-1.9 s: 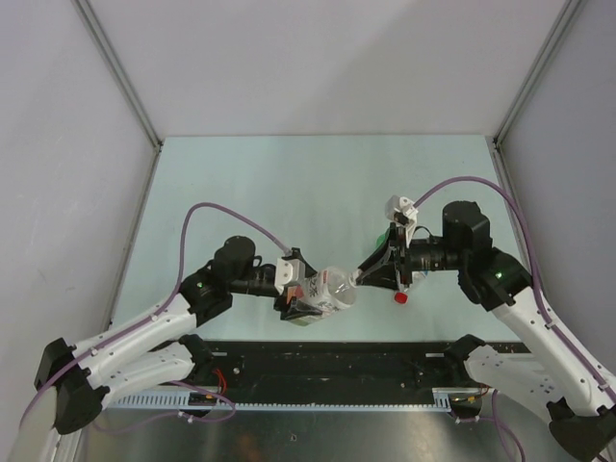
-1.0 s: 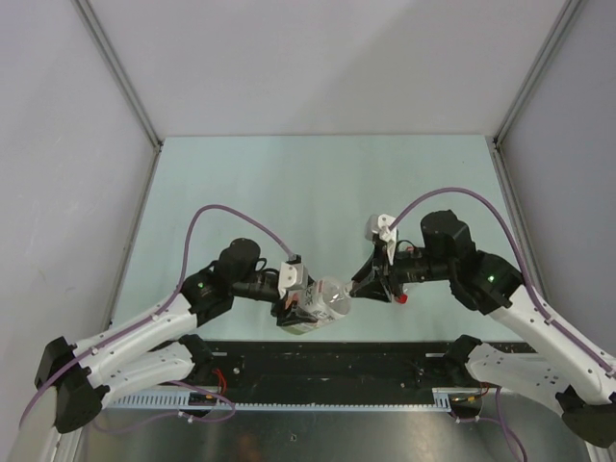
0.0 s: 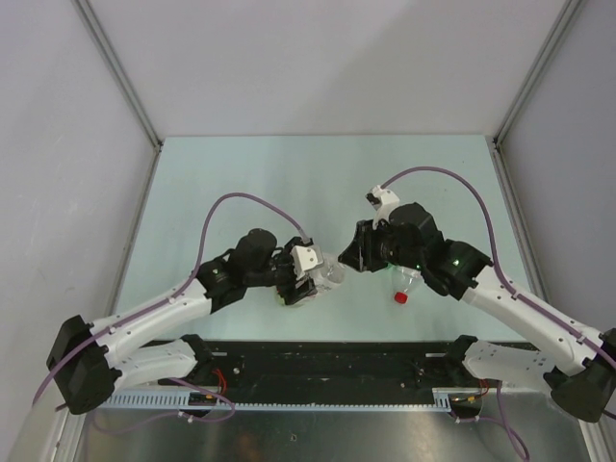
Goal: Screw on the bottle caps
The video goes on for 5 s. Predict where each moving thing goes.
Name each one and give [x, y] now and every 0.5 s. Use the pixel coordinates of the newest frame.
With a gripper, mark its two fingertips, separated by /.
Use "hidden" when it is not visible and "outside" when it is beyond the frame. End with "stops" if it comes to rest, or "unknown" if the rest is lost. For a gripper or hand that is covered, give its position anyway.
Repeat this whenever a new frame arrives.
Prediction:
clear labelled bottle: [313, 279] [317, 277] [319, 292] [321, 302] [327, 296] [333, 288] [323, 276] [319, 269] stops
white bottle cap: [344, 258] [347, 255] [343, 268] [338, 278] [340, 271] [342, 264] [338, 250] [335, 242] stops
robot's left gripper: [310, 264]/[317, 291] [314, 262]/[322, 288] [319, 275]/[324, 302] [320, 286]/[323, 312] [326, 280]/[329, 307] [331, 272]/[334, 300] [319, 260]/[328, 285] [314, 254]/[326, 277] stops
robot's right gripper: [341, 258]/[348, 255] [343, 254]/[351, 251] [341, 269]/[345, 260] [331, 284]/[333, 273] [334, 289]/[338, 267] [339, 300]/[350, 259] [353, 268]/[374, 242] [330, 249]/[354, 241] [332, 240]/[349, 236] [329, 243]/[343, 240] [331, 241]/[341, 238]

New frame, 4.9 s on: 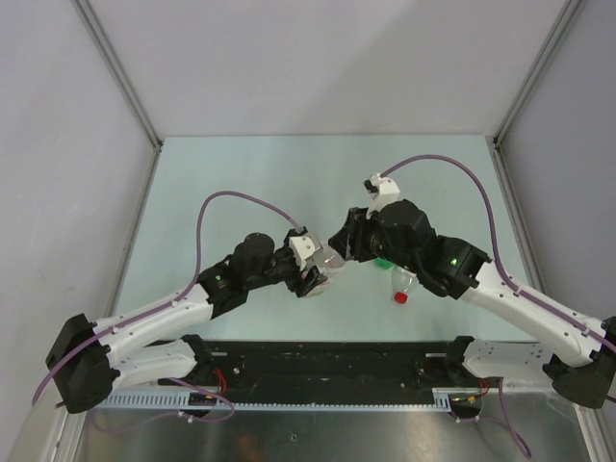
clear labelled bottle: [320, 268] [320, 274] [319, 278] [314, 270] [313, 263] [316, 265] [320, 277] [324, 294] stops
white bottle cap: [336, 242] [330, 243] [327, 247] hidden hidden hidden [332, 259] [329, 289] [332, 290] stops
robot's left gripper: [314, 254]/[326, 277] [314, 257]/[326, 281] [314, 263]/[324, 288] [305, 256]/[319, 278] [306, 249]/[321, 270] [311, 240]/[327, 261] [320, 263]/[324, 292] [326, 282]/[323, 312] stops
robot's right gripper: [330, 241]/[341, 238] [327, 242]/[336, 238] [321, 252]/[328, 243] [324, 237]/[334, 236] [328, 227]/[339, 227] [318, 233]/[347, 229] [341, 278]/[361, 240] [348, 314]/[346, 268] [331, 304]/[329, 274] [331, 302]/[329, 282] [330, 300]/[328, 282]

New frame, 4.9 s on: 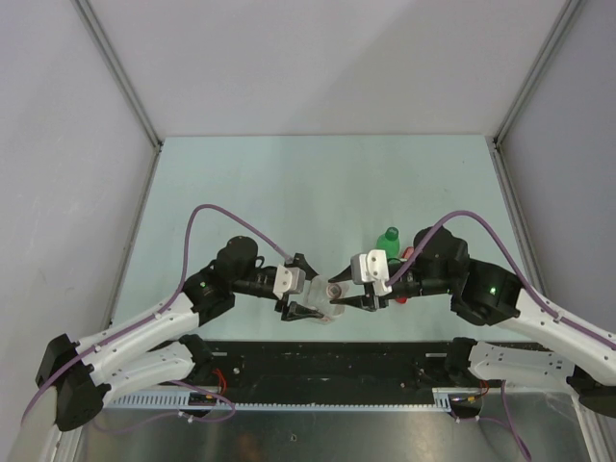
clear labelled bottle: [324, 298] [319, 288] [312, 277] [309, 268] [311, 265] [321, 265] [326, 276] [324, 284] [323, 289] [320, 297] [320, 297]
white bottle cap: [334, 291] [334, 275] [331, 257] hidden hidden [341, 236] [350, 234] [344, 260] [341, 262] [336, 271] [333, 270]
robot's left gripper: [328, 285]/[324, 314] [326, 280]/[324, 309] [305, 259]/[314, 284] [301, 257]/[314, 279] [306, 252]/[319, 274] [319, 246]/[330, 271] [320, 261]/[328, 287] [321, 268]/[327, 294] [321, 273]/[326, 299] [319, 282]/[322, 308] [319, 278]/[322, 305]
robot's right gripper: [330, 300]/[328, 282] [330, 293]/[329, 279] [323, 256]/[330, 248] [321, 245]/[331, 242] [323, 239]/[333, 235] [337, 236]/[346, 228] [342, 236]/[350, 227] [336, 267]/[340, 255] [335, 264]/[340, 253] [327, 276]/[330, 265] [328, 276]/[330, 264]

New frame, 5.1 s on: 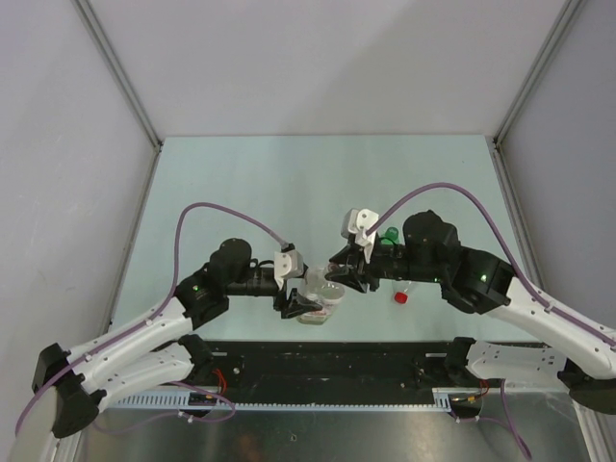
clear labelled bottle: [321, 295] [323, 297] [325, 296] [328, 293] [330, 291] [330, 289] [331, 288] [331, 288] [331, 286] [331, 281] [331, 280]
white bottle cap: [332, 268] [334, 268] [337, 268] [339, 265] [339, 263] [341, 262] [342, 262] [342, 263] [342, 260] [342, 253] [342, 250]
robot's left gripper: [320, 278]/[322, 305] [323, 281]/[326, 306] [323, 281]/[327, 306] [326, 277]/[329, 303] [327, 275]/[330, 301] [330, 272]/[333, 298] [330, 272]/[334, 298] [331, 273]/[333, 300] [331, 273]/[334, 299] [327, 266]/[334, 290] [327, 265]/[334, 289]
robot's right gripper: [325, 276]/[328, 264] [330, 276]/[333, 264] [331, 273]/[335, 262] [332, 272]/[336, 257] [331, 272]/[335, 257] [334, 272]/[339, 254] [334, 273]/[341, 252] [331, 270]/[344, 241] [340, 252]/[360, 224] [344, 249]/[365, 232] [336, 248]/[354, 237]

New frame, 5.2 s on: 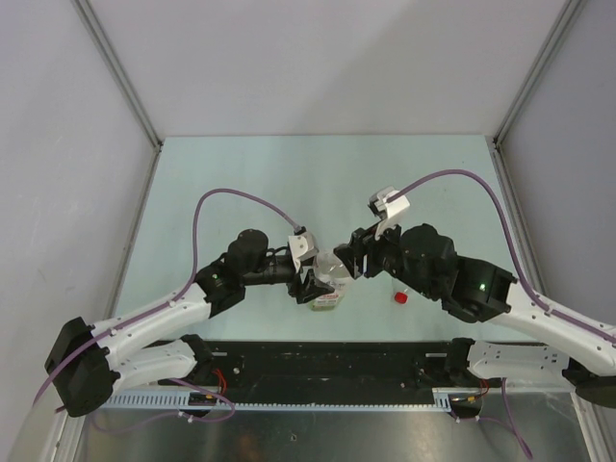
clear labelled bottle: [331, 280] [331, 279] [331, 277] [330, 281] [330, 288] [330, 291] [328, 293] [327, 296] stops
white bottle cap: [343, 249] [343, 248] [344, 246] [345, 248] [347, 255] [345, 265] [345, 269] [343, 271] [343, 270] [343, 268] [338, 267]
robot's left gripper: [327, 264]/[334, 288] [326, 264]/[334, 288] [327, 263]/[335, 287] [327, 264]/[334, 288] [329, 272]/[331, 300] [329, 274]/[331, 301] [328, 277]/[329, 304] [328, 280]/[329, 306] [327, 282]/[328, 308] [326, 278]/[329, 304] [322, 278]/[327, 303]
robot's right gripper: [336, 249]/[353, 238] [335, 250]/[350, 241] [338, 252]/[350, 244] [340, 252]/[349, 246] [345, 256]/[353, 250] [341, 273]/[347, 266] [340, 276]/[347, 268] [339, 278]/[346, 270] [340, 279]/[346, 271] [340, 275]/[346, 267] [335, 273]/[341, 265]

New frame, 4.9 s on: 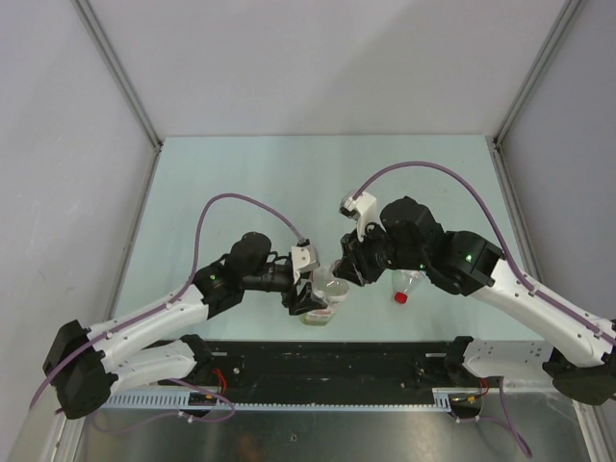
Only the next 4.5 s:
clear labelled bottle: [323, 295] [320, 302] [316, 290] [315, 276] [320, 272] [323, 274] [323, 274] [324, 273] [327, 266] [325, 259]
white bottle cap: [338, 266] [336, 276] [332, 264] [330, 248] [331, 243] [334, 245] [335, 247] [334, 246] [348, 265] [392, 326]
robot's left gripper: [322, 278]/[327, 303] [321, 287]/[323, 312] [312, 274]/[319, 299] [308, 258]/[319, 281] [314, 256]/[325, 279] [317, 259]/[327, 283] [319, 260]/[329, 283] [320, 259]/[330, 282] [324, 251]/[335, 274] [320, 244]/[333, 267]
robot's right gripper: [335, 273]/[341, 265] [333, 284]/[337, 274] [329, 271]/[335, 263] [325, 252]/[333, 247] [326, 248]/[334, 243] [328, 251]/[336, 246] [328, 255]/[339, 248] [325, 257]/[342, 247] [325, 261]/[345, 248] [329, 259]/[350, 246]

